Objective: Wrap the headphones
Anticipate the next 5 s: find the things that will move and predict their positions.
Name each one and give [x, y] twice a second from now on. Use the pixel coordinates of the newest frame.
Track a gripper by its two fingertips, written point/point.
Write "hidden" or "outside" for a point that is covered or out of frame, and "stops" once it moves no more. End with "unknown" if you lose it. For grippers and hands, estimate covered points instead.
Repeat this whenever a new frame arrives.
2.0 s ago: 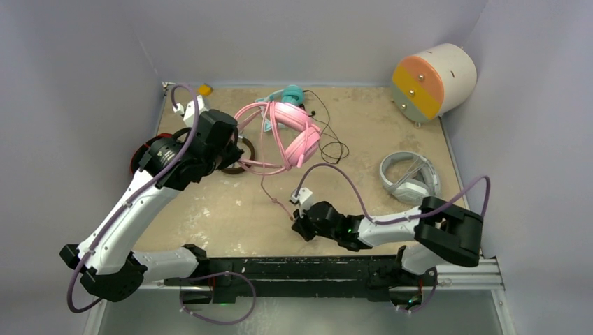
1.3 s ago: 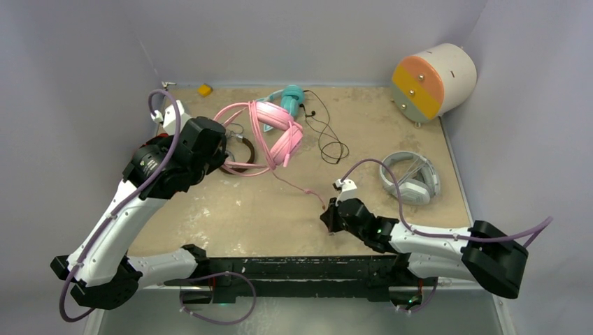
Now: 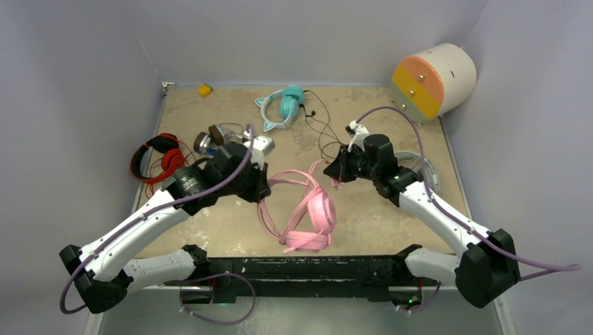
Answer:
pink headphones: [298, 212] [290, 206] [291, 200] [295, 193] [298, 188] [299, 188] [300, 187] [303, 184] [310, 184] [317, 185] [325, 186]
robot's left gripper: [269, 192]/[271, 193] [260, 183]/[261, 183] [256, 178]/[258, 178] [258, 182]/[260, 182] [260, 188]/[262, 187] [261, 191]/[262, 190] [263, 189]/[265, 188] [268, 190]/[270, 190] [273, 194]/[275, 193] [284, 195]/[286, 194] [290, 194]/[292, 193]
robot's right gripper: [326, 170]/[326, 170] [325, 179]/[325, 179] [318, 184]/[318, 184] [303, 191]/[303, 191] [301, 189]/[301, 189] [298, 190]/[299, 190] [297, 188]/[298, 188] [290, 185]/[290, 185] [287, 183]/[288, 182] [298, 178]/[299, 178] [301, 180]/[305, 178]

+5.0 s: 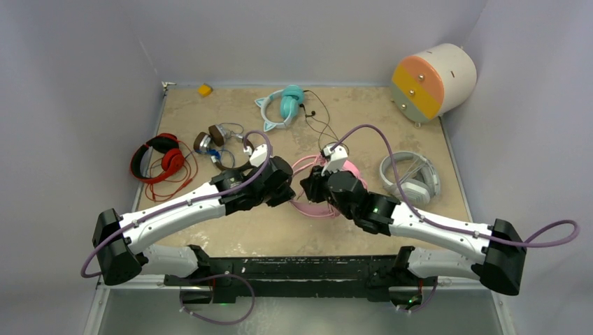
pink headphones: [325, 186] [327, 188] [325, 187] [320, 183] [318, 183] [324, 197] [345, 203] [358, 203] [370, 203] stops
robot's left gripper: [292, 193]/[293, 193] [294, 195]/[295, 194] [295, 193]/[297, 192] [288, 192]/[290, 191] [288, 193]/[290, 192] [291, 204]/[293, 204] [314, 210]/[316, 210] [340, 210]/[353, 206] [322, 193]/[344, 186] [280, 177]/[308, 172] [254, 180]/[280, 180]
robot's right gripper: [302, 180]/[307, 179] [302, 188]/[311, 185] [302, 185]/[314, 182] [311, 187]/[320, 185] [313, 188]/[321, 185] [331, 177]/[341, 175] [343, 177]/[352, 175] [349, 173]/[359, 171] [355, 175]/[367, 172] [346, 182]/[358, 178] [329, 177]/[340, 173]

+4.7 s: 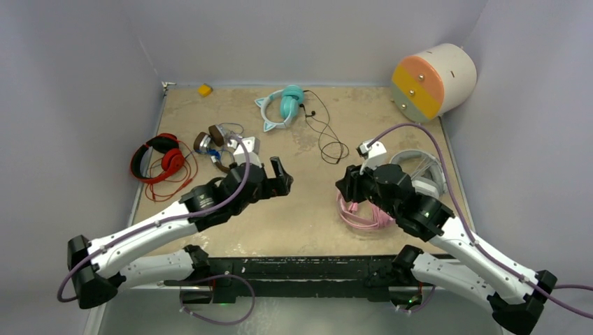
brown and silver headphones: [226, 149] [226, 149] [226, 149] [226, 149] [226, 149] [226, 149] [226, 149] [228, 157] [235, 168] [240, 176] [252, 183]
robot's left gripper: [263, 180]/[291, 178] [242, 183]/[269, 181] [250, 184]/[277, 182] [241, 166]/[267, 161] [240, 158]/[265, 158] [238, 152]/[263, 155] [239, 157]/[256, 159] [256, 162]/[258, 162] [264, 176]/[265, 176] [267, 182]/[268, 182] [274, 187]/[275, 187]
robot's right gripper: [337, 182]/[347, 178] [324, 172]/[335, 168] [327, 173]/[340, 168] [316, 178]/[340, 166] [313, 184]/[337, 172] [313, 185]/[336, 172] [313, 184]/[335, 171] [314, 185]/[336, 172] stops

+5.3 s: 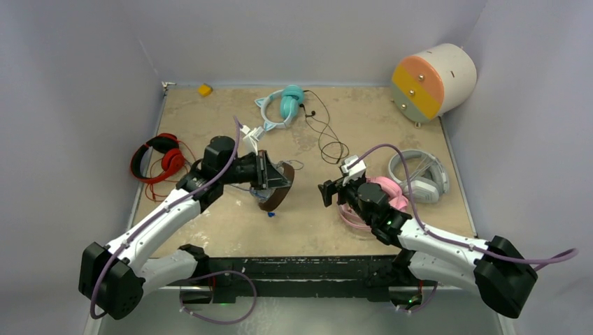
brown and silver headphones: [272, 186] [293, 177] [297, 181] [297, 186] [289, 190] [294, 197] [292, 199] [290, 200] [286, 197] [283, 194] [282, 192]
robot's left gripper: [290, 183]/[291, 183] [298, 174]/[298, 174] [301, 173]/[301, 173] [305, 185]/[305, 185] [276, 184]/[280, 178] [248, 184]/[266, 177] [234, 184]/[254, 176] [253, 190]/[277, 189] [277, 205]/[309, 212] [260, 202]/[289, 207] [250, 194]/[255, 194]
robot's right gripper: [319, 184]/[341, 173] [319, 184]/[341, 172] [320, 182]/[343, 171] [320, 184]/[343, 173] [320, 185]/[343, 174] [319, 187]/[339, 176] [313, 191]/[330, 178] stops

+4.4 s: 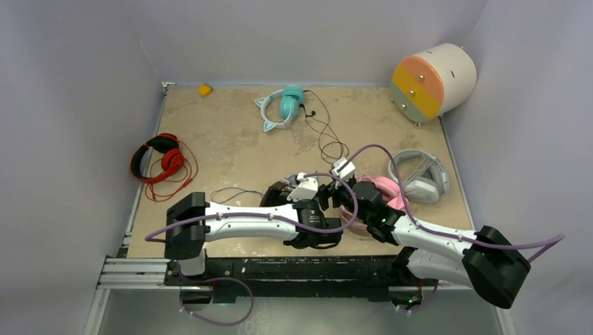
brown and silver headphones: [283, 194] [282, 193] [282, 191] [295, 198] [300, 204] [300, 205] [286, 187] [278, 165] stops
robot's left gripper: [262, 204]/[291, 211] [249, 194]/[260, 194] [250, 192]/[251, 192] [263, 199]/[265, 199] [264, 202]/[280, 201] [267, 212]/[275, 211] [262, 202]/[263, 202] [248, 167]/[249, 167] [231, 163]/[232, 162] [235, 166]/[236, 166] [240, 166]/[241, 166]
robot's right gripper: [313, 190]/[331, 177] [313, 190]/[331, 177] [313, 190]/[331, 177] [315, 186]/[334, 175] [315, 188]/[334, 176] [315, 188]/[333, 177] [315, 187]/[334, 175] [332, 175]/[357, 166] [323, 184]/[347, 173] [294, 211]/[302, 189] [301, 216]/[306, 188]

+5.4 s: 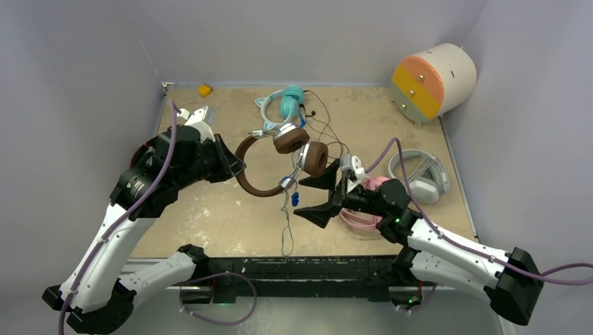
brown and silver headphones: [280, 160] [276, 160] [269, 159] [267, 165] [272, 177] [273, 182] [268, 175] [260, 169] [246, 162] [243, 160] [249, 163]
robot's left gripper: [244, 164]/[245, 164] [246, 165]/[247, 165] [233, 161]/[234, 161] [235, 173]/[237, 172] [244, 193]/[245, 193] [242, 191]/[243, 191] [234, 182]/[235, 181] [225, 181]/[227, 180] [200, 165]/[201, 165] [207, 170]/[209, 170] [220, 171]/[222, 171]
robot's right gripper: [294, 210]/[298, 182] [286, 194]/[287, 188] [298, 193]/[298, 193] [285, 179]/[285, 179] [298, 142]/[298, 142] [431, 91]/[431, 91] [437, 113]/[437, 113] [313, 142]/[313, 142] [322, 182]/[324, 181] [294, 210]/[308, 192] [277, 197]/[283, 186]

